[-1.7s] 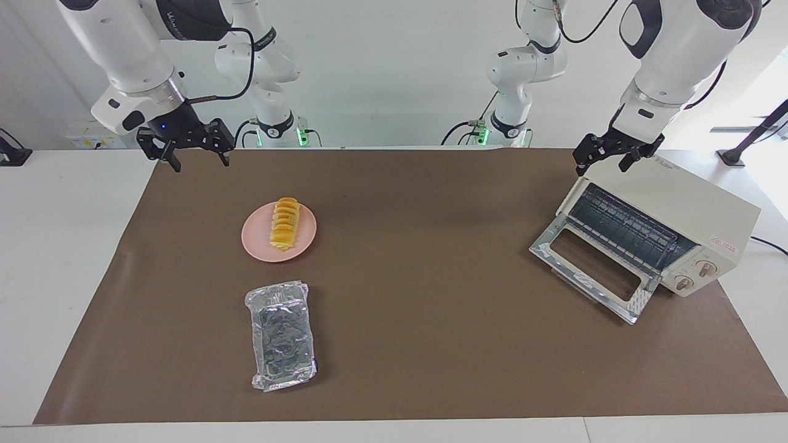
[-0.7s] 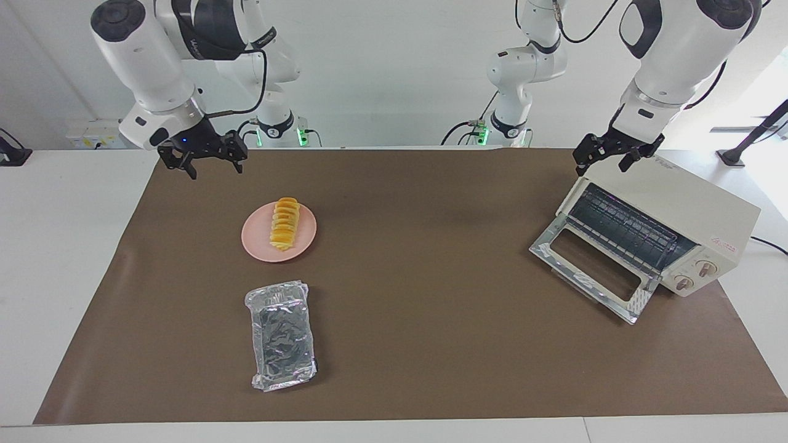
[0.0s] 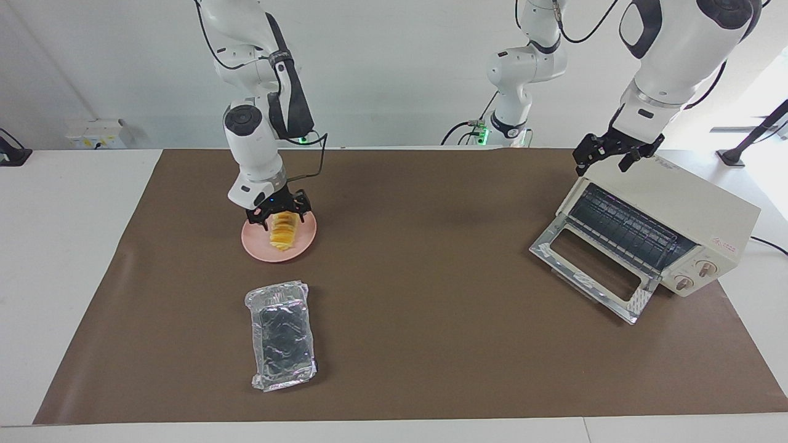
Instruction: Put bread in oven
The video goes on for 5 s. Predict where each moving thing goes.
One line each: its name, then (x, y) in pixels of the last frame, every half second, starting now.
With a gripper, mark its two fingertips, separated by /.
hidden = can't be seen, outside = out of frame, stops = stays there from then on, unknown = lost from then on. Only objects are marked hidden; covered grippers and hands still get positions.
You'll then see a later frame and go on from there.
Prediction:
yellow bread loaf: (284, 224) (284, 224) (284, 224) (284, 224) (283, 222) (272, 225) (265, 252) (269, 294) (279, 327) stops
robot's right gripper: (266, 227)/(300, 220) (269, 231)/(301, 224) (268, 233)/(300, 227) (272, 234)/(298, 229) (282, 234)/(288, 232) (268, 228)/(271, 227) (258, 257)/(262, 256) (262, 306)/(266, 305) (271, 342)/(275, 341) (278, 341)/(281, 340) (268, 337)/(290, 328)

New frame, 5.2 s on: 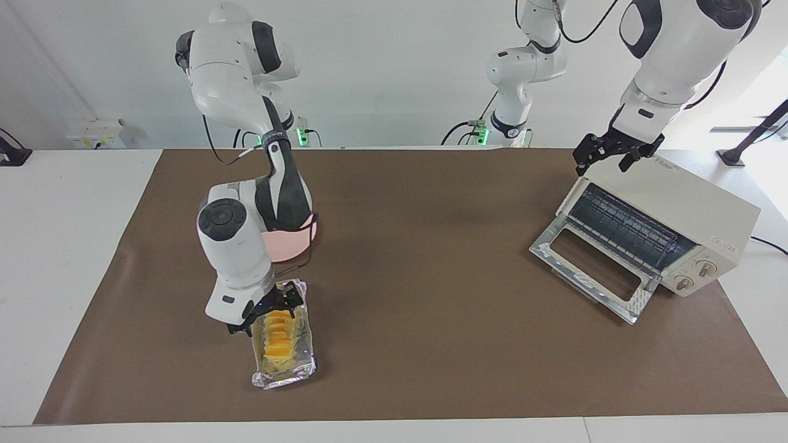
yellow bread loaf: (281, 329) (281, 329) (281, 329) (278, 329) (276, 329) (279, 309) (369, 260) (418, 250) (429, 247) stops
aluminium foil tray: (282, 333) (282, 333) (281, 333) (280, 333) (278, 332) (284, 312) (376, 261) (424, 250) (435, 247) stops
robot's left gripper: (582, 173)/(622, 168) (582, 173)/(622, 168) (582, 173)/(622, 168) (582, 173)/(622, 168) (582, 173)/(622, 168) (582, 173)/(622, 168) (582, 173)/(622, 168) (582, 173)/(622, 168) (582, 173)/(622, 168) (580, 173)/(620, 168) (531, 170)/(572, 169)
robot's right gripper: (252, 333)/(288, 318) (221, 349)/(263, 334) (225, 346)/(265, 332) (240, 343)/(255, 338) (251, 336)/(252, 336) (282, 292)/(282, 291) (388, 250)/(389, 250) (412, 251)/(413, 251) (410, 250)/(411, 250) (395, 250)/(416, 249) (337, 237)/(374, 235)

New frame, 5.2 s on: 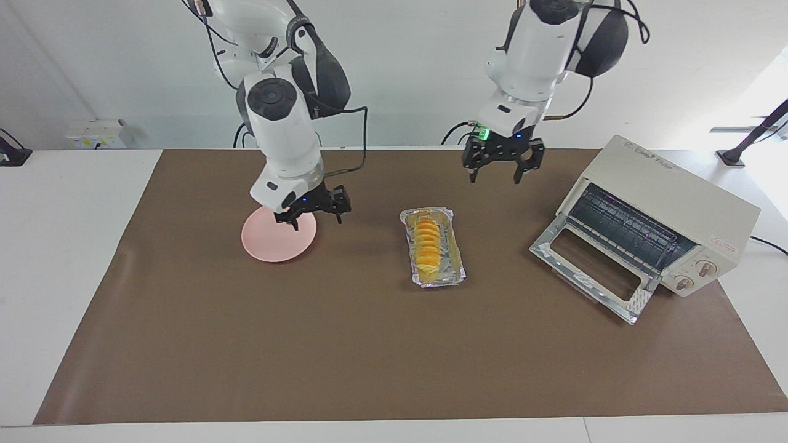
yellow bread loaf: (427, 246) (427, 246) (427, 246) (427, 247) (463, 257) (530, 256) (602, 246) (618, 234) stops
aluminium foil tray: (432, 246) (432, 246) (432, 246) (432, 247) (470, 257) (540, 257) (615, 248) (630, 236) stops
robot's left gripper: (475, 182)/(515, 182) (395, 233)/(429, 232) (393, 244)/(409, 243) (403, 244)/(404, 243) (430, 257)/(431, 257) (527, 266)/(527, 266) (594, 256)/(595, 256) (601, 241)/(602, 240) (608, 236)/(608, 236) (611, 238)/(613, 235) (616, 250)/(629, 232)
robot's right gripper: (298, 229)/(337, 223) (225, 200)/(269, 191) (207, 176)/(251, 168) (189, 171)/(233, 165) (179, 161)/(225, 155) stops

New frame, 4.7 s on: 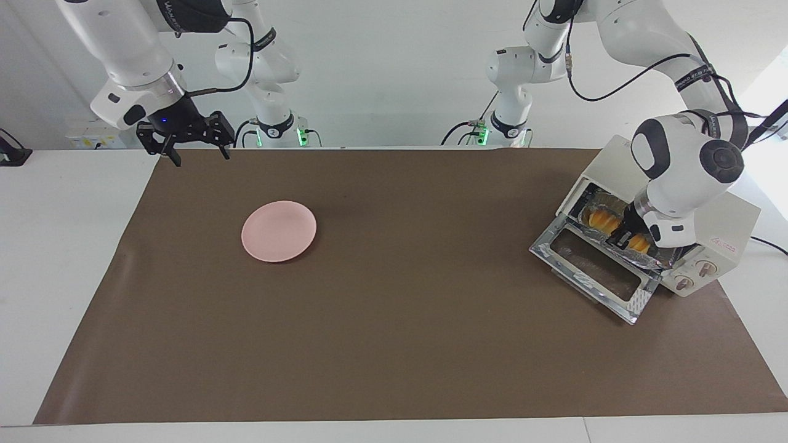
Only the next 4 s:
robot's left gripper: (612, 243)/(617, 236) (613, 255)/(635, 231) (611, 239)/(643, 220) (607, 167)/(649, 160) (578, 165)/(620, 166) (583, 165)/(625, 165) (584, 167)/(626, 165) (588, 170)/(630, 168) unknown

